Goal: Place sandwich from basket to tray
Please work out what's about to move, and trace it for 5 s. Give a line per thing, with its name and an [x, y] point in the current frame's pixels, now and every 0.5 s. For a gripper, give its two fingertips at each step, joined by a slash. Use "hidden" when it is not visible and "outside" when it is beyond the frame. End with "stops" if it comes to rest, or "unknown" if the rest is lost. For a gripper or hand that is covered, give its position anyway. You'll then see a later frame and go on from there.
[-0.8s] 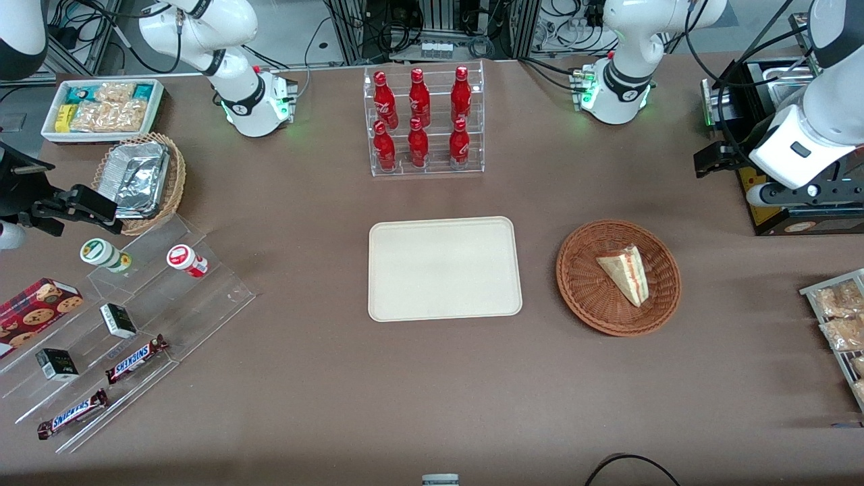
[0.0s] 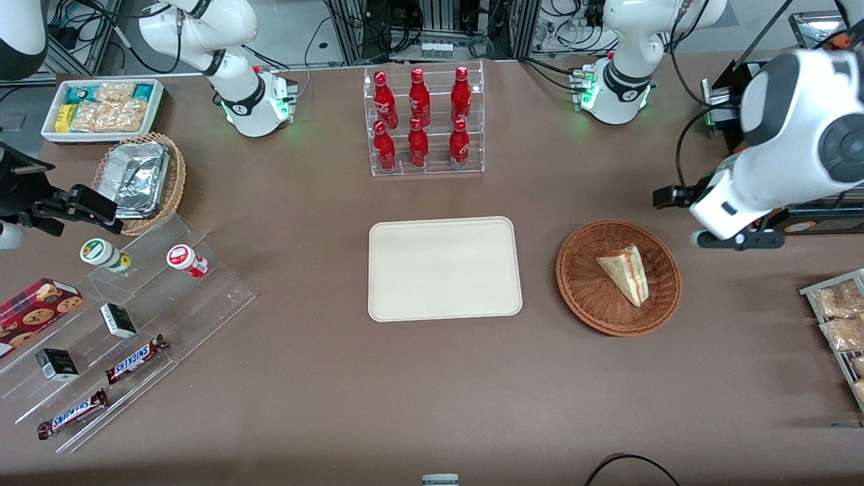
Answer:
triangular sandwich: [625, 274] [625, 274] [625, 274] [625, 274] [625, 274] [625, 275] [611, 272] [583, 264] [530, 269] [479, 275] [452, 270]
gripper: [659, 204]/[707, 204] [630, 234]/[672, 235] [622, 248]/[661, 244] [618, 260]/[647, 243] [614, 271]/[639, 249] [617, 268]/[631, 257] [621, 253]/[626, 250] [587, 250]/[593, 249] [533, 253]/[539, 251] [473, 259]/[479, 258] [443, 254]/[448, 252]

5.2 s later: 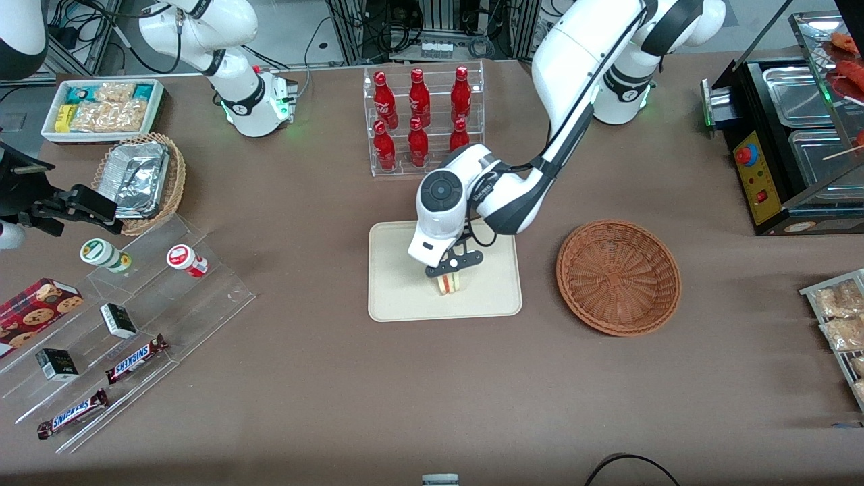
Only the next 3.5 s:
gripper: [441, 252]/[446, 250] [437, 254]/[449, 250] [425, 257]/[459, 245] [464, 249]/[503, 236] [537, 257]/[580, 243] [604, 243]/[651, 234] [650, 200]/[701, 199] [684, 171]/[738, 173]

